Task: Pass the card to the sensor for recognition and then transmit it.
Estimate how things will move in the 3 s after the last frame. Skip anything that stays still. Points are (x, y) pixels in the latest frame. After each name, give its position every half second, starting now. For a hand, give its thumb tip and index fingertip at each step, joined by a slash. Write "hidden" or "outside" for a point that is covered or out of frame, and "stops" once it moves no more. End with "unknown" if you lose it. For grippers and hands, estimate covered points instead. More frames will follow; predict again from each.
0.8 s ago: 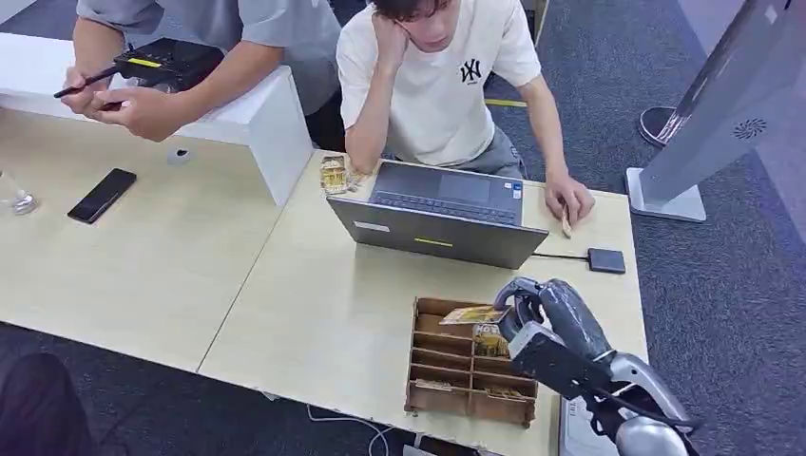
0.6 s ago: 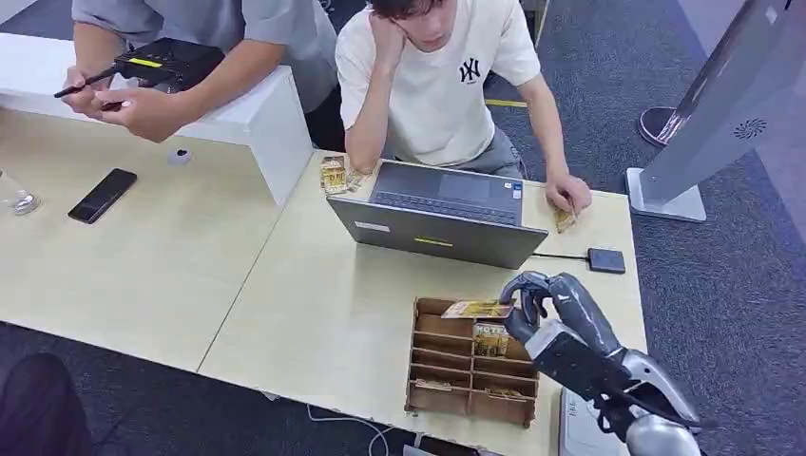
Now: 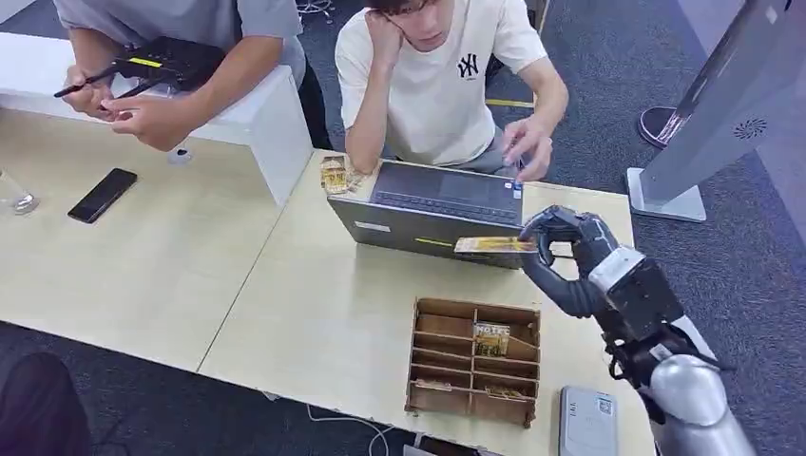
yellow hotel card: (495, 246) (499, 178) (462, 161) (460, 188) hidden hidden hidden
grey robot hand: (525, 254)/(523, 238) (521, 185)/(520, 170) (477, 168)/(476, 155) (446, 203)/(470, 142) (440, 215)/(470, 136) (436, 223)/(471, 143) (433, 228)/(471, 147)
seated person's right hand (as seen): (506, 149)/(509, 161) (480, 171)/(463, 189) (471, 157)/(455, 170) (452, 177)/(460, 191) (469, 157)/(474, 169) outside outside
seated person's left hand (as seen): (397, 28)/(384, 11) (395, 28)/(383, 11) (407, 26)/(394, 11) (404, 26)/(393, 10) (403, 33)/(401, 13) (432, 108)/(441, 109) (450, 154)/(466, 166)
standing person's left hand (as seen): (76, 82)/(86, 103) (76, 81)/(82, 106) (74, 81)/(79, 105) (69, 79)/(74, 104) (29, 68)/(33, 99) outside outside
standing person's right hand (as seen): (105, 105)/(113, 127) (136, 81)/(142, 97) outside outside (280, 28)/(288, 38) (277, 43)/(286, 54) (276, 53)/(285, 63)

